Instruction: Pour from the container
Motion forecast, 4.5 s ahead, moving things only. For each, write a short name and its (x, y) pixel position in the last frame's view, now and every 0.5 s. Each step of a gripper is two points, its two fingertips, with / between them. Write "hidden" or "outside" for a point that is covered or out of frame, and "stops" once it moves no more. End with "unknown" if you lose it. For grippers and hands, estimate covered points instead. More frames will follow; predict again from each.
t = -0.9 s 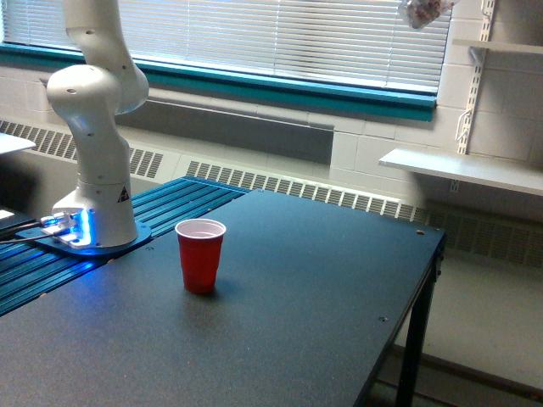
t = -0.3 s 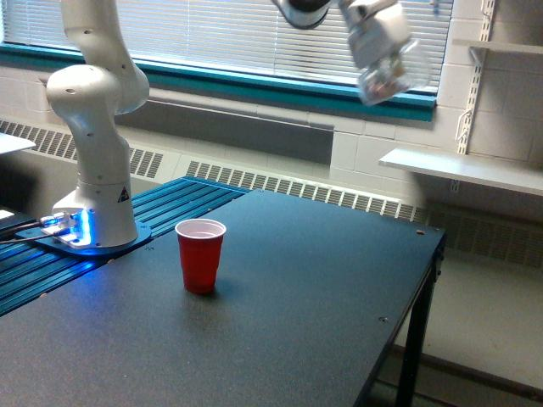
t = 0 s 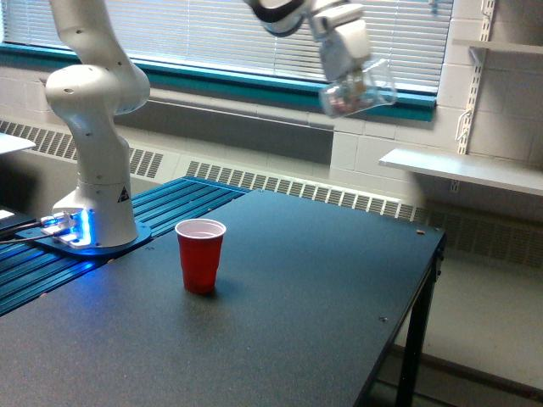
clear plastic cup: (359, 90) (308, 89) (273, 103) (241, 118) (209, 133) (182, 142) (164, 149) (158, 158) (160, 161) (160, 164)
red plastic cup: (200, 254) (200, 254) (200, 254) (200, 254) (200, 254) (200, 254) (200, 254) (202, 254) (212, 254) (212, 254)
red and white beads: (344, 102) (294, 103) (258, 116) (224, 130) (191, 145) (165, 152) (148, 157) (153, 170) (176, 182) hidden
gripper: (359, 95)/(358, 96) (306, 97)/(306, 98) (273, 108)/(272, 109) (246, 121)/(246, 122) (212, 137)/(212, 137) (184, 146)/(184, 146) (164, 151)/(163, 151) (158, 160)/(157, 160) (159, 164)/(158, 163) (160, 167)/(159, 166)

